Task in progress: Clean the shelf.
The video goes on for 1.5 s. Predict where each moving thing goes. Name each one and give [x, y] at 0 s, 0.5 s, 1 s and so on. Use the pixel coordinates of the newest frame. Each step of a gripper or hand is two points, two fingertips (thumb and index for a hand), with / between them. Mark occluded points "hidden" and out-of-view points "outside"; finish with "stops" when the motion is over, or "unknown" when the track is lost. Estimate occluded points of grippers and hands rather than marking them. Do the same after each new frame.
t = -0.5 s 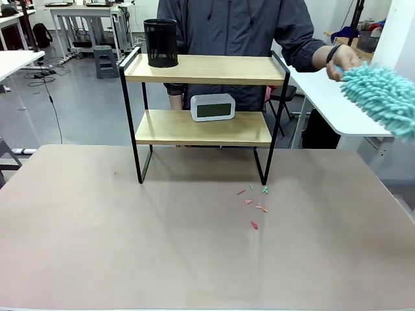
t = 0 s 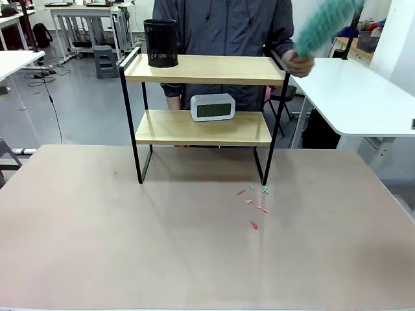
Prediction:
teal microfiber duster: [326, 26] [248, 29] [230, 30] [226, 30]
hand on the left: [186, 142]/[182, 148] [172, 137]/[169, 146] outside outside
hand on the right: [295, 58]/[292, 63] outside [237, 76]/[234, 82] [233, 76]/[231, 81]
robot's left gripper: outside/[11, 90] [65, 88]/[76, 124] [37, 75]/[53, 113] [39, 75]/[54, 113]
robot's right gripper: [410, 124]/outside [325, 123]/[333, 81] [348, 119]/[360, 77] [348, 119]/[359, 78]

